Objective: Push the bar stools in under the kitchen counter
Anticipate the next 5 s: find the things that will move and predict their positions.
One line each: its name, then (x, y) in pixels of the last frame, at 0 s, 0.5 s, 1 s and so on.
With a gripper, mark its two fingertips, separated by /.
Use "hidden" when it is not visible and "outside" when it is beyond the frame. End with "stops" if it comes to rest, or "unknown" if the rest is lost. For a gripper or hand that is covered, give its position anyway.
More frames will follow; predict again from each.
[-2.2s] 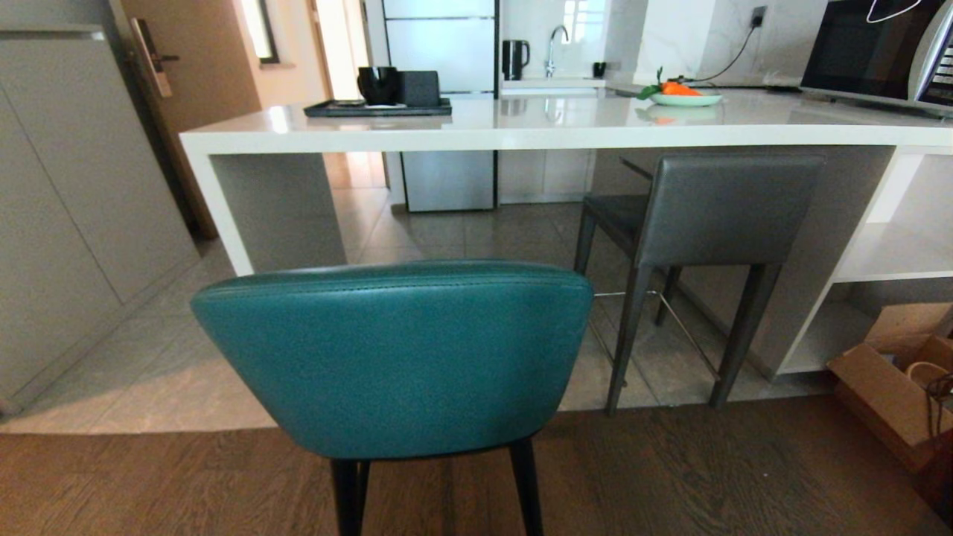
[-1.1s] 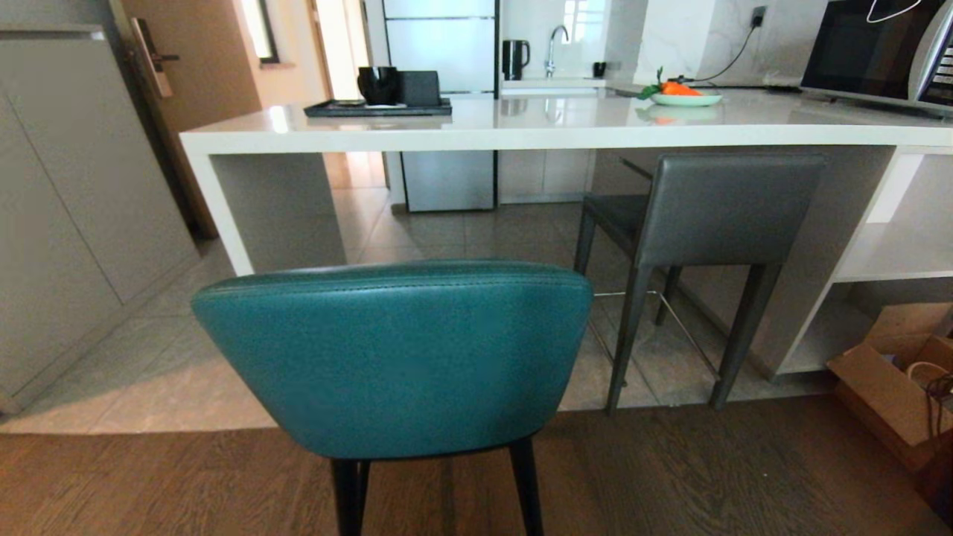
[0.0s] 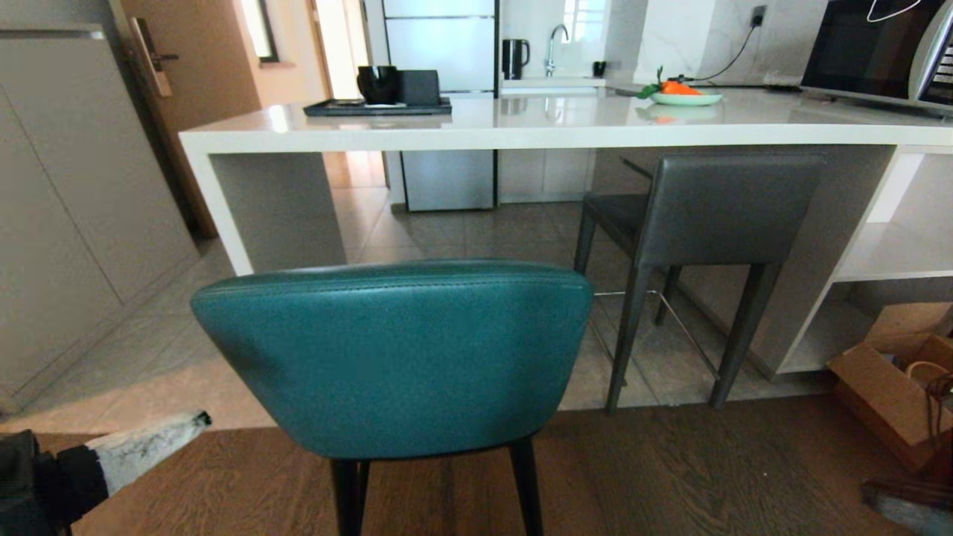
robot's left gripper: (200, 410)/(202, 411) (244, 421)/(245, 422) (234, 414)/(236, 415) (252, 449)/(253, 450) (227, 410)/(228, 411) (225, 368)/(226, 369) (250, 339)/(252, 339) (250, 333)/(252, 333) (266, 335)/(268, 335) (265, 323)/(266, 324) (269, 333)/(271, 333)
robot's right gripper: (882, 489)/(881, 487) (759, 484)/(759, 482) (688, 438)/(688, 437) (651, 437)/(652, 436) (649, 408)/(651, 407) (672, 335)/(675, 334) (628, 339)/(631, 338) (620, 336)/(622, 335) (608, 327)/(610, 327) (600, 333)/(602, 333) (595, 336)/(598, 335)

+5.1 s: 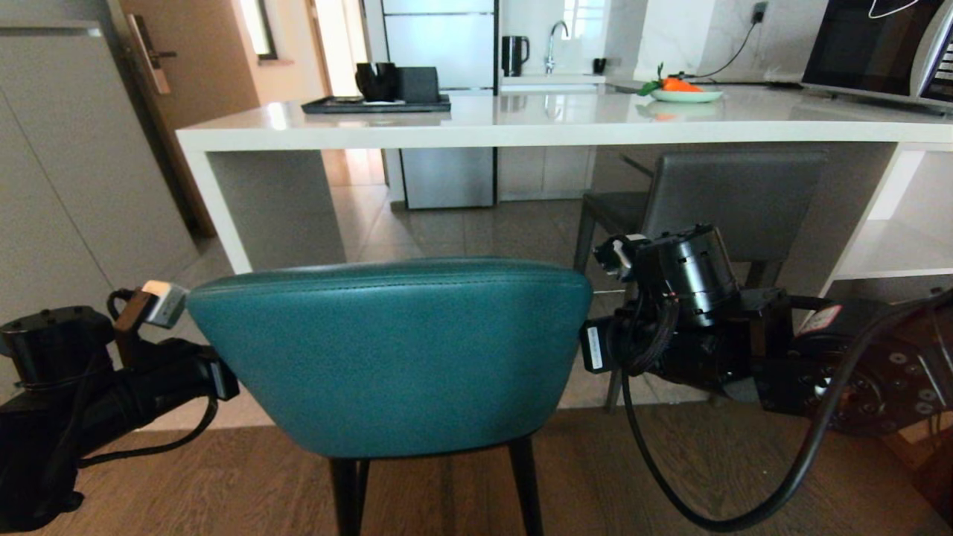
teal bar stool: (399, 372) (392, 371) (392, 371) (414, 365) (418, 356) (414, 347) (424, 337) (431, 329) (432, 321) (431, 331) (430, 338)
robot's left gripper: (269, 334)/(271, 335) (228, 352)/(229, 352) (245, 358)/(246, 358) (297, 366)/(299, 367) (305, 362)/(307, 362) (304, 356)/(305, 357) (310, 322)/(311, 323) (311, 320)/(313, 320) (301, 319)/(303, 320) (288, 308)/(289, 309) (284, 305)/(285, 305)
robot's right gripper: (592, 335)/(594, 335) (602, 345)/(604, 344) (611, 346)/(613, 345) (588, 343)/(590, 343) (565, 339)/(567, 338) (550, 332)/(552, 331) (560, 350)/(562, 349) (562, 323)/(564, 323) (561, 311)/(563, 310) (587, 328)/(589, 328) (653, 334)/(656, 334)

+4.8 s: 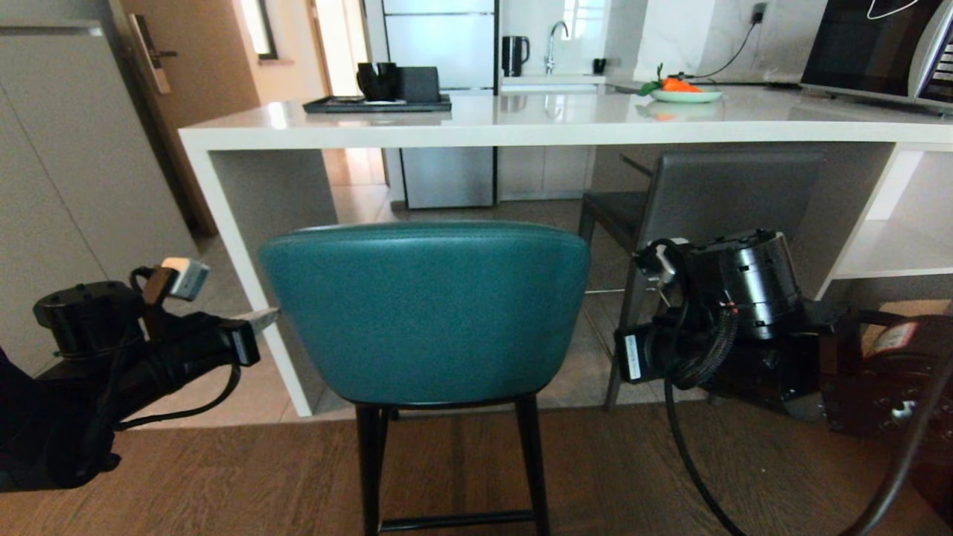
teal bar stool: (430, 338) (430, 338) (433, 338) (439, 327) (439, 323) (439, 320) (448, 316) stops
robot's left gripper: (279, 309)/(281, 309) (305, 287)/(307, 288) (314, 286)/(315, 287) (323, 291)/(325, 292) (318, 289)/(319, 289) (324, 267)/(325, 267) (322, 258)/(324, 258) (288, 306)/(290, 307) (293, 323)/(295, 323) (326, 296)/(328, 297) (335, 313)/(337, 314)
robot's right gripper: (632, 338)/(634, 337) (639, 305)/(642, 305) (601, 311)/(603, 311) (589, 284)/(592, 283) (569, 290)/(571, 290) (588, 310)/(590, 310) (591, 305)/(593, 305) (610, 311)/(612, 311) (594, 338)/(596, 337) (568, 304)/(570, 304) (561, 309)/(563, 309)

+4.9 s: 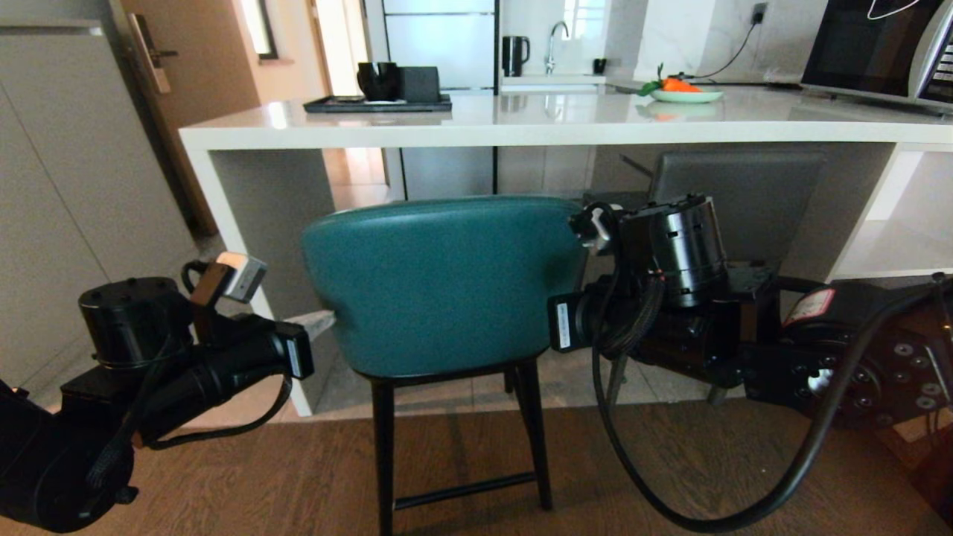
robot's left gripper: (334, 312)/(336, 313) (341, 313)/(342, 313) (343, 299)/(344, 299) (343, 298)/(345, 299) (342, 298)/(344, 298) (341, 297)/(343, 297) (342, 298)/(343, 298) (341, 296)/(343, 296) (341, 298)/(343, 298) (332, 325)/(334, 326) (265, 308)/(267, 308)
robot's right gripper: (561, 309)/(563, 308) (559, 311)/(561, 311) (549, 311)/(552, 311) (547, 312)/(549, 311) (545, 309)/(547, 308) (548, 309)/(550, 309) (550, 310)/(552, 310) (551, 309)/(553, 309) (552, 311)/(554, 310) (569, 326)/(571, 326) (669, 301)/(672, 301)

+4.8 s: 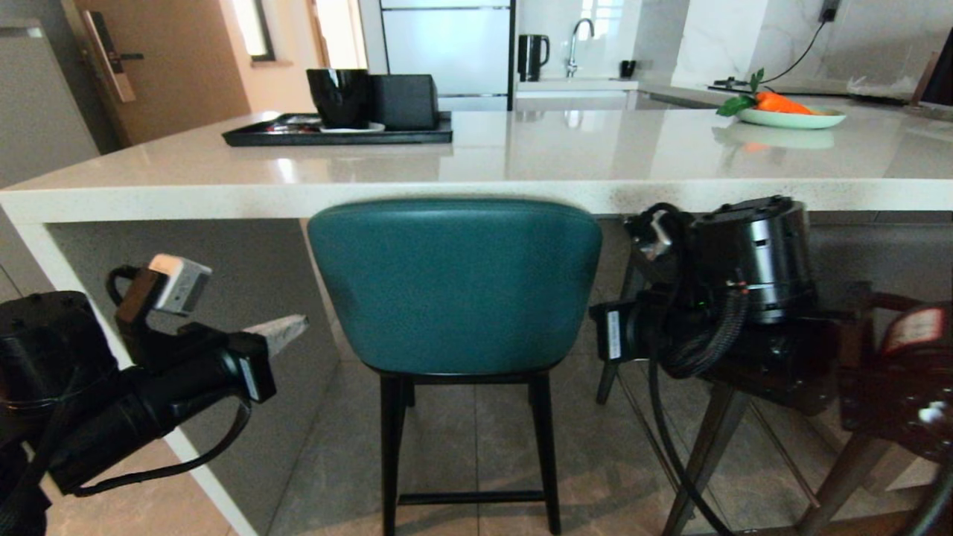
robot's left gripper: (302, 315)/(304, 316) (185, 315)/(186, 315) outside outside outside outside outside outside outside outside outside
robot's right gripper: (608, 313)/(610, 313) (823, 302)/(826, 302) outside outside outside outside outside outside outside stops

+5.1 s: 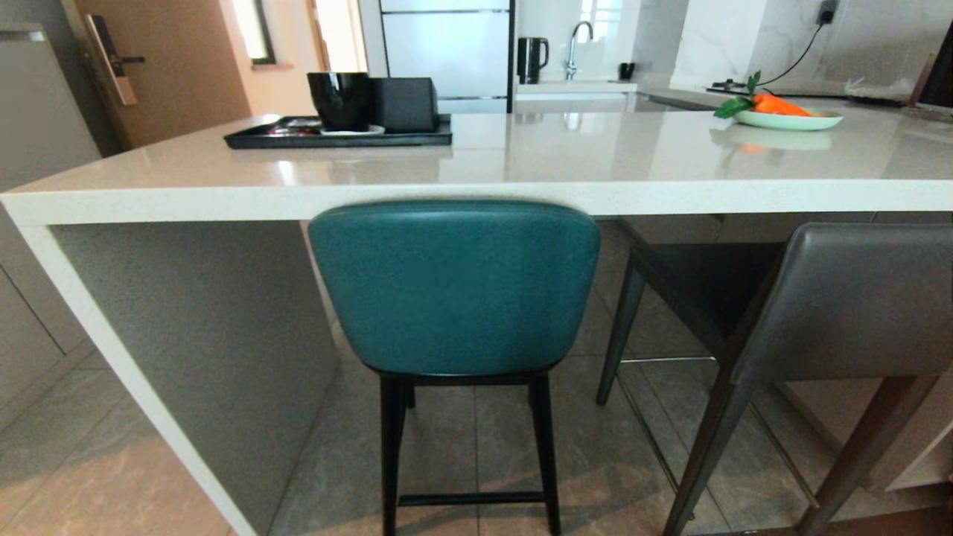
teal bar stool: (457, 317) (457, 313) (457, 309) (457, 302) (451, 291) (422, 292) (370, 292) (345, 292) stops

